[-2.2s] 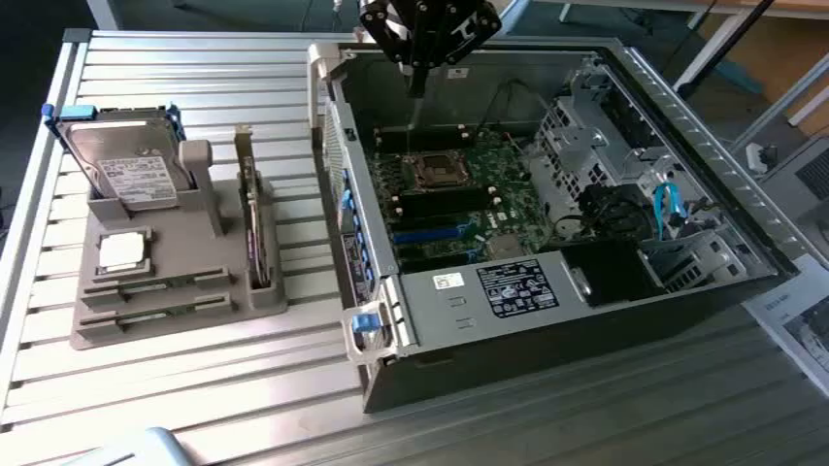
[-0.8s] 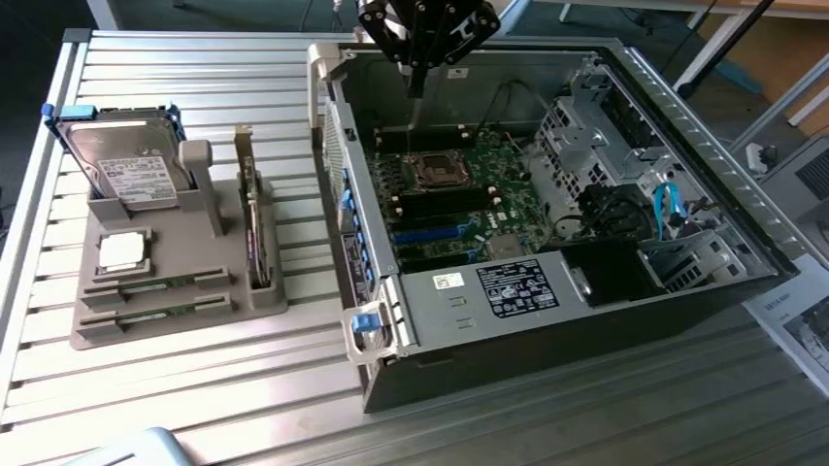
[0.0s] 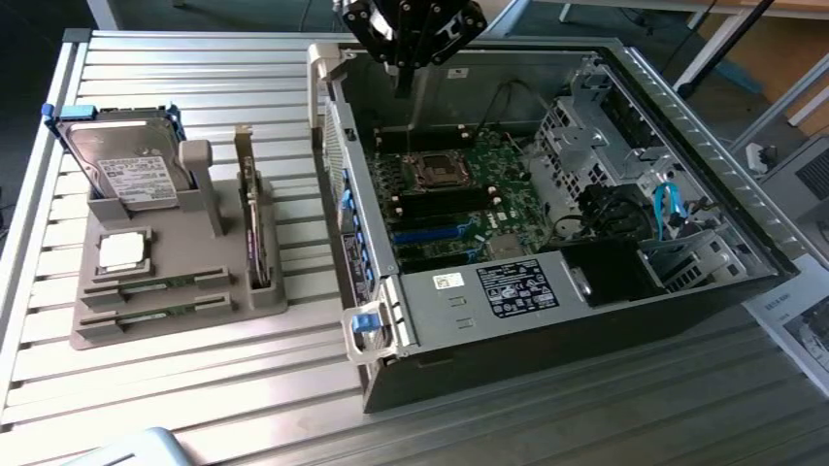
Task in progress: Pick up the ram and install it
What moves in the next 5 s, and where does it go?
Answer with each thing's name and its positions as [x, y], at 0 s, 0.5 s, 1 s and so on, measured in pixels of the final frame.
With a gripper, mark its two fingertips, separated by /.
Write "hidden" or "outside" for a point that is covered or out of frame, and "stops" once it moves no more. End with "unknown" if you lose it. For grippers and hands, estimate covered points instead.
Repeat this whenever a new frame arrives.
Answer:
black robot gripper: [399, 97]/[405, 97] [387, 97]/[394, 97] [374, 97]/[380, 97] [363, 98]/[369, 98] [352, 99]/[358, 99] [339, 99]/[346, 99] [327, 99]/[334, 99] [312, 100]/[319, 100] [295, 101]/[301, 101] [271, 102]/[277, 102] [250, 103]/[256, 103]

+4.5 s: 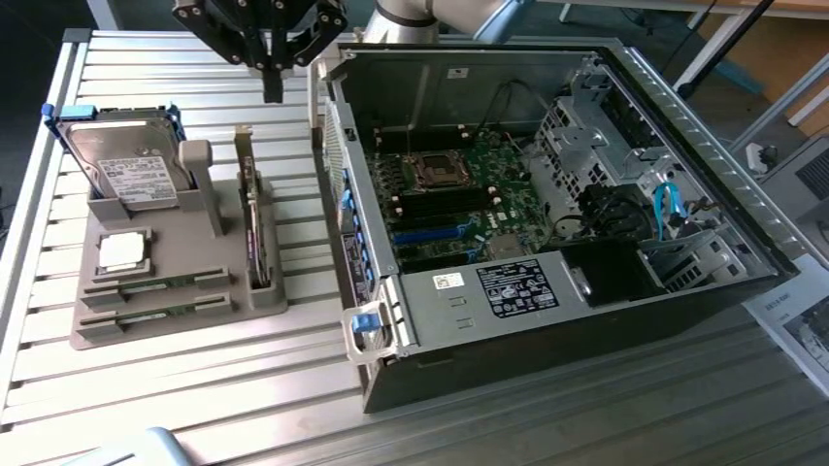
black robot gripper: [271, 102]/[277, 102] [250, 103]/[256, 103] [227, 104]/[234, 104] [203, 105]/[210, 105] [184, 106]/[190, 106] [167, 107]/[173, 107] [152, 108]/[159, 108] [142, 111]/[149, 111] [139, 115]/[145, 115] [135, 123]/[141, 123] [131, 131]/[137, 131]

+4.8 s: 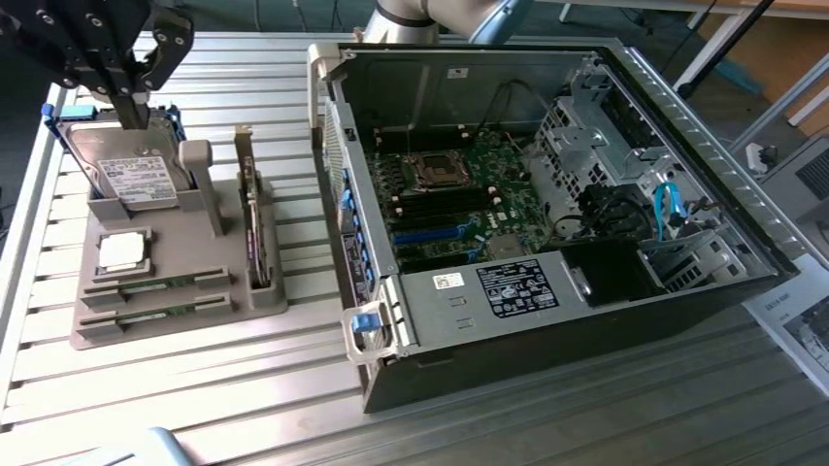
black robot gripper: [132, 128]/[139, 128] [128, 136]/[135, 136] [125, 144]/[131, 144] [123, 149]/[129, 149] stops

